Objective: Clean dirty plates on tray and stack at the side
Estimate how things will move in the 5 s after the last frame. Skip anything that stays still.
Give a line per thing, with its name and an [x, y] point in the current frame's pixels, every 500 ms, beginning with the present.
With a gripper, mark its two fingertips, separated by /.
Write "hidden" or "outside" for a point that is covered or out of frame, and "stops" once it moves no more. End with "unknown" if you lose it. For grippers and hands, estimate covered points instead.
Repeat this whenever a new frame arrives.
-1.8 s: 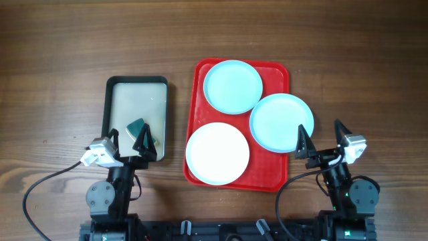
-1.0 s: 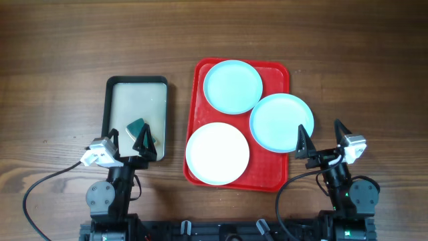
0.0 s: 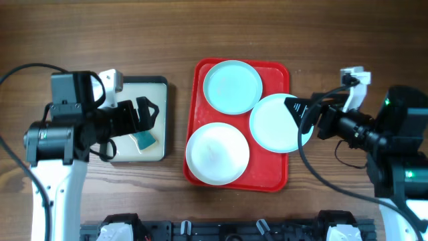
white plate: [217, 153] [217, 153] [217, 153] [217, 153] [217, 153] [217, 153] [217, 153] [218, 150] [218, 144] [219, 137] [219, 135]
mint green plate: [233, 87] [233, 87] [233, 87] [233, 87] [233, 87] [233, 87] [233, 87] [233, 87] [233, 86] [237, 82] [239, 80]
green and yellow sponge: [141, 135] [142, 136] [141, 136] [141, 133] [143, 128] [140, 122] [144, 112] [165, 105] [184, 125] [208, 133] [223, 128]
robot's left gripper: [123, 114]/[156, 108] [118, 147]/[148, 129] [142, 137]/[143, 136] [144, 137]/[145, 137] [133, 128]/[148, 121] [136, 101]/[137, 101] [141, 113]/[141, 113] [165, 108]/[165, 108] [213, 140]/[213, 140] [203, 132]/[203, 132] [240, 140]/[240, 140]
robot's right gripper: [288, 100]/[313, 95] [257, 142]/[275, 140] [255, 140]/[273, 139] [256, 137]/[274, 137] [256, 136]/[274, 136] [256, 135]/[273, 135] [253, 145]/[268, 145] [245, 145]/[247, 145] [247, 140]/[248, 140] stops

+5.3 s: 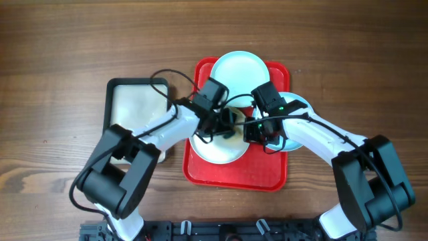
white plate: [219, 134] [218, 137] [239, 129] [229, 125] [221, 118] [218, 117] [219, 117] [226, 114] [266, 102] [354, 97] [341, 108]
green and yellow sponge: [229, 126] [193, 130] [148, 138] [138, 140] stops
robot's left gripper: [228, 129]/[228, 129] [191, 139]/[191, 139] [130, 132]/[143, 125] [122, 128]/[151, 115] stops
robot's right gripper: [249, 139]/[249, 139] [246, 136]/[247, 136] [273, 120]/[273, 120] [258, 107]/[258, 107] [250, 109]/[250, 109] [240, 113]/[240, 113] [240, 113]/[240, 113] [261, 102]/[262, 102] [320, 86]/[320, 87] [374, 124]/[375, 124] [349, 104]/[361, 113]

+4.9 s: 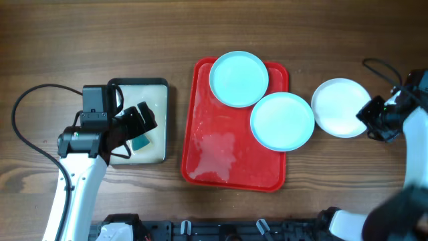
light blue plate: [282, 122] [282, 122] [284, 122] [278, 119] [241, 143] [237, 152] stops
green and yellow sponge: [138, 140] [138, 140] [138, 140] [138, 140] [138, 140] [139, 140] [140, 141] [142, 140] [148, 129] [146, 139] [146, 143]
robot's left gripper: [121, 129]/[152, 115] [121, 129]/[152, 115] [121, 129]/[152, 115] [121, 129]/[152, 115] [121, 127]/[152, 113] [133, 140]/[148, 132] [134, 140]/[148, 133] [137, 129]/[137, 129] [141, 128]/[153, 123] [138, 133]/[153, 127] [148, 143]/[148, 143]
robot's right gripper: [357, 115]/[367, 126] [304, 114]/[316, 117] [306, 114]/[315, 116] [306, 125]/[307, 126] [268, 150]/[268, 150] [263, 136]/[270, 136] [265, 139]/[272, 140] [265, 139]/[272, 140] [265, 139]/[272, 140] [265, 140]/[272, 140] [265, 140]/[275, 141]

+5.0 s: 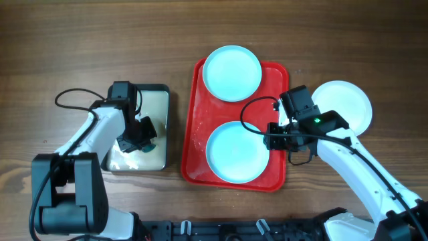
light blue plate: [237, 152] [237, 152] [234, 147] [229, 141] [229, 131] [228, 135] [226, 136] [229, 136] [249, 121] [246, 118] [238, 115]
green and yellow sponge: [146, 143] [150, 112] [180, 121] [199, 134] [213, 127] [239, 138] [203, 133] [140, 133] [145, 138] stops
robot's left gripper: [148, 143]/[148, 143] [150, 111]/[150, 111] [215, 126]/[215, 126] [222, 139]/[222, 139] [213, 128]/[213, 128] [241, 143]/[241, 143] [201, 133]/[202, 133] [143, 130]/[144, 130] [134, 140]/[163, 125] stops
robot's right gripper: [265, 140]/[275, 141] [259, 142]/[268, 142] [258, 140]/[259, 140] [257, 140]/[257, 140] [256, 140]/[256, 140] [256, 140]/[257, 140] [255, 139]/[255, 140] [258, 138]/[258, 138] [286, 119]/[287, 119] [269, 107]/[270, 107] [258, 106]/[258, 106]

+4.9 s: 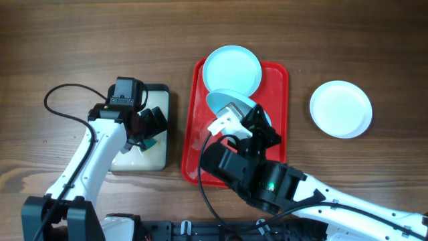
light blue plate: [239, 114] [235, 115] [234, 115] [252, 113] [301, 111] [340, 108] stops
mint green plate: [232, 74] [232, 74] [232, 74] [232, 74] [232, 74] [232, 74] [233, 78] [238, 101] [243, 124] [244, 129] [244, 129]
robot's left gripper: [134, 140]/[163, 125] [134, 140]/[163, 125] [134, 140]/[163, 125] [134, 140]/[163, 125] [135, 140]/[163, 125] [135, 140]/[163, 125] [135, 140]/[163, 125] [135, 140]/[163, 125] [134, 140]/[162, 125] [141, 137]/[154, 129] [136, 128]/[151, 120]
robot's right gripper: [258, 106]/[258, 106] [255, 107]/[255, 107] [254, 107]/[254, 107] [265, 109]/[265, 109] [363, 110]/[363, 110] [366, 105]/[376, 115] [260, 69]/[271, 69] [281, 71]/[281, 71] [275, 125]/[276, 125] [273, 124]/[286, 123] [273, 124]/[286, 123]

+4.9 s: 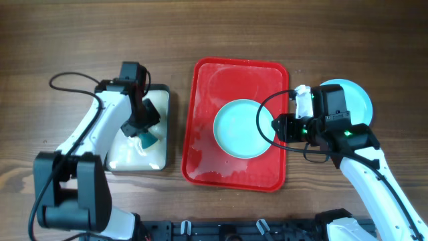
mint green plate: [244, 129] [244, 129] [244, 129] [244, 129] [244, 129] [243, 126] [241, 124] [240, 126] [238, 129] [244, 120] [243, 108]
green and yellow sponge: [147, 138] [147, 138] [150, 126] [166, 115] [228, 116] [235, 118] [236, 121] [214, 125] [172, 127] [153, 137] [152, 139]
robot's left gripper: [141, 131]/[152, 124] [139, 129]/[145, 126] [147, 140]/[147, 140] [146, 117]/[146, 117] [230, 116]/[230, 116] [237, 129]/[237, 129] [259, 129]/[259, 129] [212, 127]/[212, 127] [161, 115]/[161, 115] [140, 132]/[165, 122] [129, 127]/[162, 114]
robot's right gripper: [273, 124]/[286, 123] [273, 124]/[286, 123] [273, 124]/[286, 123] [275, 125]/[288, 126] [269, 126]/[275, 127] [269, 129]/[269, 129] [268, 130]/[269, 130] [266, 130]/[266, 130] [266, 130]/[266, 130] [273, 124]/[273, 124] [271, 105]/[271, 105]

